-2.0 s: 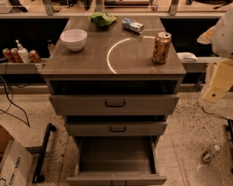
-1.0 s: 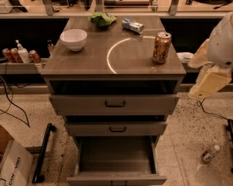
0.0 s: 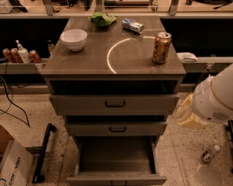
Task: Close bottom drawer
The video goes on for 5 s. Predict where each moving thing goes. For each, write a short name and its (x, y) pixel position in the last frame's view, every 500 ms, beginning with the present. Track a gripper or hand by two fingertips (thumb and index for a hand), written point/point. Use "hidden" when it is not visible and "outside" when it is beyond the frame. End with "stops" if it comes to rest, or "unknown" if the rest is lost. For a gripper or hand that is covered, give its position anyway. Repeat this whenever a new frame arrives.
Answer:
robot gripper with yellow fingers: (175, 117)/(177, 123) (173, 126)/(176, 132) (170, 130)/(173, 136) (165, 136)/(167, 142) (160, 143)/(162, 148) (152, 148)/(154, 153) (147, 152)/(149, 157) (146, 155)/(148, 159) (146, 157)/(148, 162) (145, 160)/(147, 164) (143, 163)/(144, 167)

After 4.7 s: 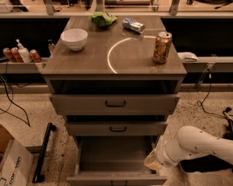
robot gripper with yellow fingers: (144, 161)/(145, 165) (142, 164)/(143, 168) (141, 167)/(142, 171) (139, 170)/(141, 174) (139, 172)/(141, 175) (140, 174)/(141, 177) (141, 176)/(143, 179) (141, 178)/(143, 181) (142, 179)/(144, 183) (143, 181)/(144, 185) (142, 182)/(144, 185)

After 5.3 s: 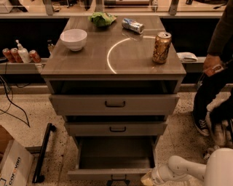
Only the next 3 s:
grey drawer with black handle: (117, 155) (117, 155) (117, 152) (116, 148) (116, 146) (116, 143) (116, 141)
robot gripper with yellow fingers: (141, 179)/(143, 182) (140, 178)/(142, 182) (138, 174)/(139, 178) (135, 169)/(137, 172) (136, 164)/(137, 168) (136, 160)/(138, 163) (135, 157)/(137, 161)
human hand: (221, 67)/(211, 74) (232, 89)/(228, 93) outside outside outside outside outside

